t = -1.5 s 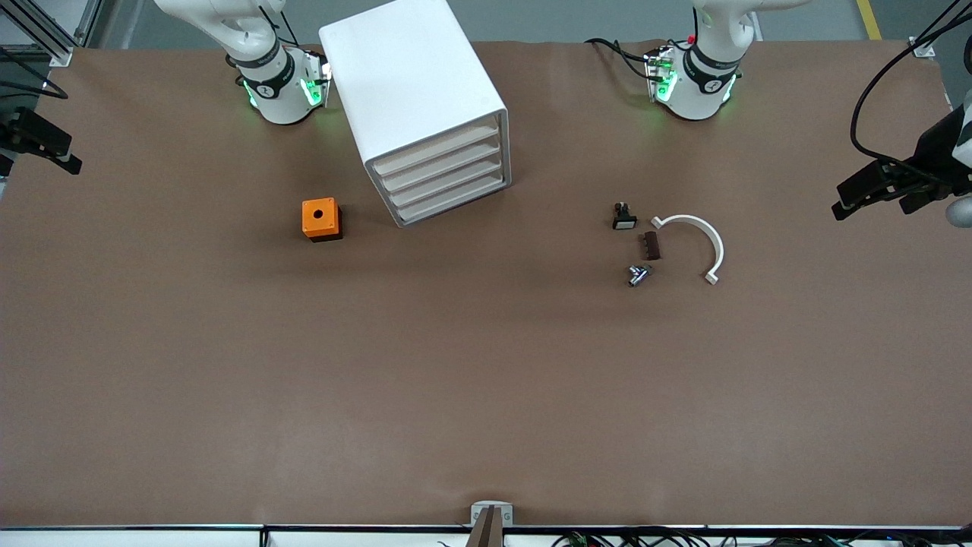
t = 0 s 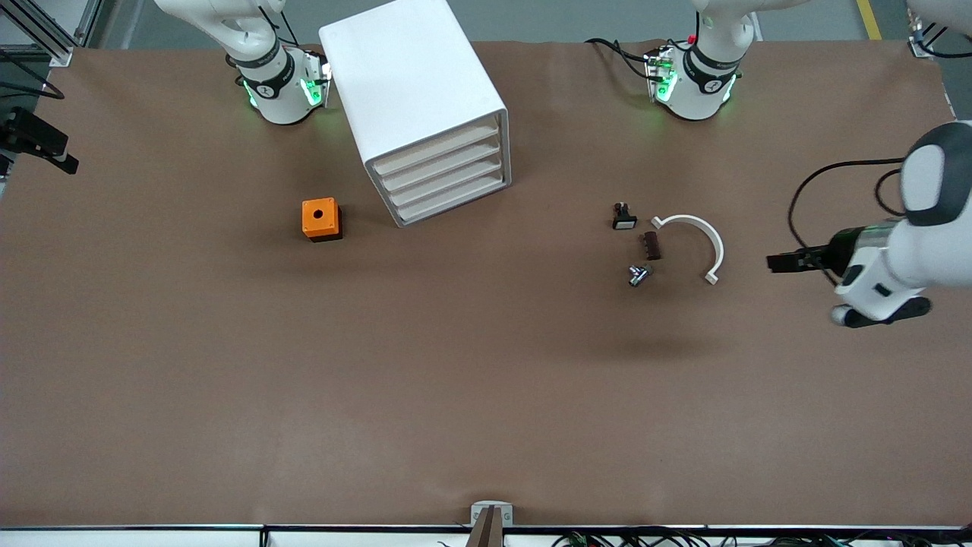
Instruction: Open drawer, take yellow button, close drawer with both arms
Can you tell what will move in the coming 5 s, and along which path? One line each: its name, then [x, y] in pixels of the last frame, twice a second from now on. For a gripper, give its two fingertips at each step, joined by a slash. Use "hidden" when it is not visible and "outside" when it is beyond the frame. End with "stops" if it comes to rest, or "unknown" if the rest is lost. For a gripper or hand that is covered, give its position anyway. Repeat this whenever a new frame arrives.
white drawer: [413, 84] [413, 84] [413, 84] [413, 84] [413, 84] [413, 84] [413, 84] [413, 84] [418, 95] [434, 131] [443, 152]
robot's left gripper: [770, 262]/[818, 253] [654, 251]/[695, 223] [577, 232]/[595, 186] [539, 214]/[545, 175] [507, 184]/[509, 157] [487, 158]/[487, 139] [481, 139]/[479, 124] [477, 126]/[476, 122] [478, 129]/[478, 126] [497, 159]/[497, 156] [509, 181]/[509, 178]
robot's right gripper: [8, 168]/[73, 167] [8, 168]/[73, 167] [7, 168]/[72, 167] [29, 191]/[91, 190] [61, 228]/[116, 229] [119, 218]/[167, 234] [263, 193]/[307, 219] [342, 171]/[381, 202] [399, 165]/[433, 199] [421, 157]/[453, 191] [446, 145]/[478, 178]

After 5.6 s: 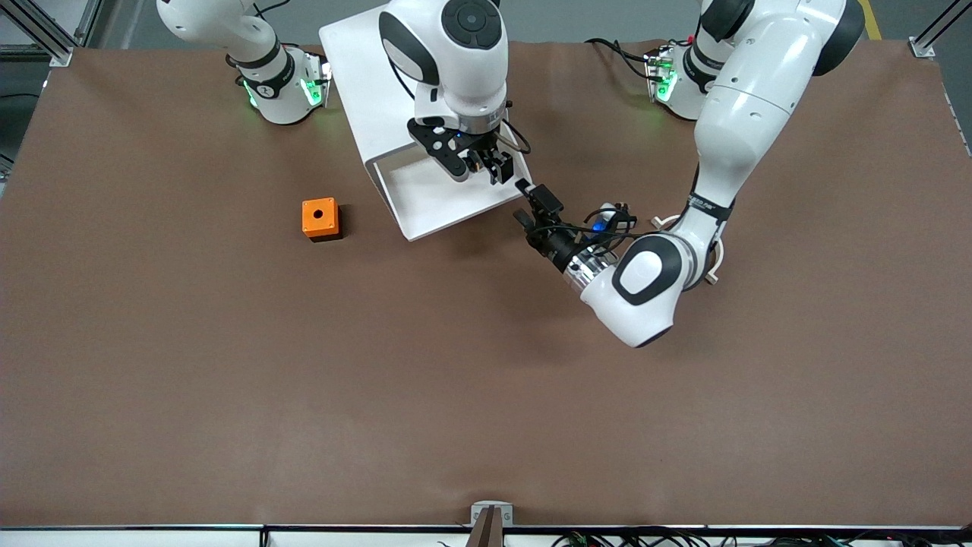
white drawer: [445, 158] [445, 158] [445, 158] [445, 158] [445, 158] [445, 158] [445, 158] [445, 158] [441, 150] [429, 124] [421, 105]
yellow button with black body: hidden hidden hidden [474, 171] [446, 191] [336, 256] [228, 316] [203, 346] [201, 361] [210, 366] [210, 365]
robot's left gripper: [516, 209]/[517, 182] [529, 243]/[545, 204] [545, 262]/[573, 226] [573, 293]/[606, 262] [575, 302]/[613, 275] [548, 300]/[589, 277] [500, 277]/[542, 256] [468, 249]/[510, 232] [446, 226]/[487, 210] [429, 202]/[469, 185] [418, 189]/[455, 167]
robot's right gripper: [462, 148]/[494, 179] [468, 146]/[499, 176] [468, 149]/[495, 175] [473, 157]/[487, 171] [458, 170]/[474, 182] [332, 250]/[352, 257] [218, 307]/[239, 311] [195, 335]/[214, 337] [194, 354]/[212, 355] [190, 359]/[220, 360] [175, 357]/[218, 358]

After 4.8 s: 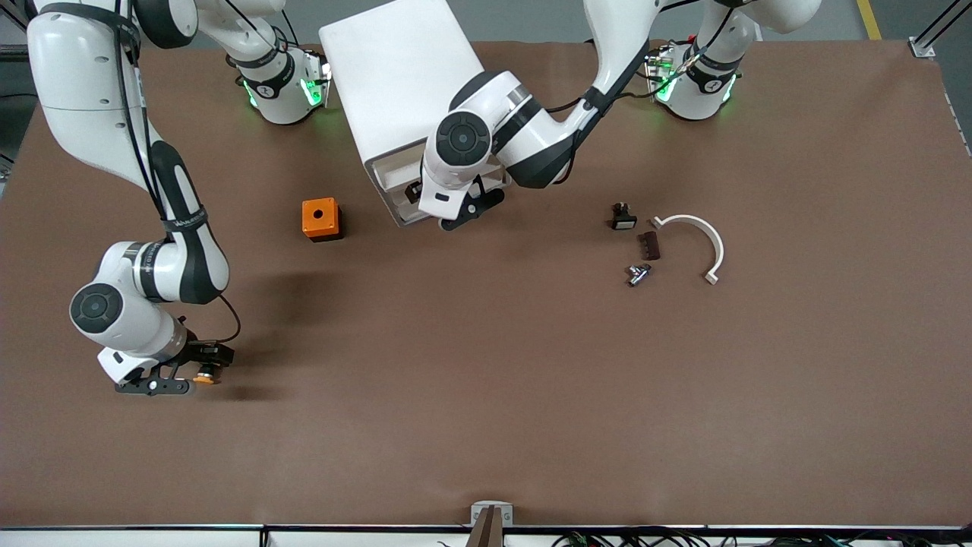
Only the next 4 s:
white drawer: [422, 108] [418, 97] [415, 87] stops
robot's left gripper: [421, 192]/[458, 172] [413, 180]/[447, 156] [414, 181]/[447, 156] [432, 206]/[468, 182] [505, 238]/[547, 213] [637, 225]/[687, 204] [751, 215]/[805, 202] [791, 206]/[848, 196] [796, 198]/[853, 188]
robot's right gripper: [180, 360]/[222, 362] [145, 332]/[192, 335] [85, 261]/[141, 265] [65, 243]/[123, 247] [60, 228]/[119, 233] [35, 179]/[96, 184] [18, 164]/[80, 171] stops

